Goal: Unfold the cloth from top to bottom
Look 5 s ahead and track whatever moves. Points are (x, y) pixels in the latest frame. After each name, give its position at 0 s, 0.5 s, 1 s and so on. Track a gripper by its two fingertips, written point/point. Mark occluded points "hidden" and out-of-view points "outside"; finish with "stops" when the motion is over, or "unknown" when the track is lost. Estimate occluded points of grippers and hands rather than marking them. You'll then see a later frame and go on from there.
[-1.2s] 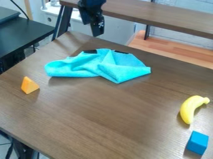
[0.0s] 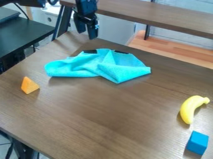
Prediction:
turquoise cloth: (101, 65) (101, 65) (101, 65) (101, 65) (101, 65) (101, 65) (101, 67) (101, 70) (99, 75) (98, 81) (98, 87)
black robot gripper: (81, 33)/(92, 39) (79, 40)/(91, 46) (79, 46)/(89, 50) (81, 49)/(88, 52) (84, 51)/(88, 54) (86, 55)/(89, 55) (90, 62)/(93, 62) (91, 70)/(95, 70) (87, 87)/(91, 87) (87, 100)/(91, 100) (87, 111)/(91, 111)

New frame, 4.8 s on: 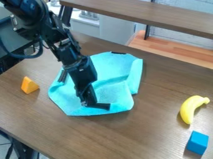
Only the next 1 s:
turquoise cloth: (97, 84) (99, 92) (105, 93)
black robot gripper: (89, 106)/(93, 106) (84, 118)/(88, 118) (80, 113)/(85, 113)

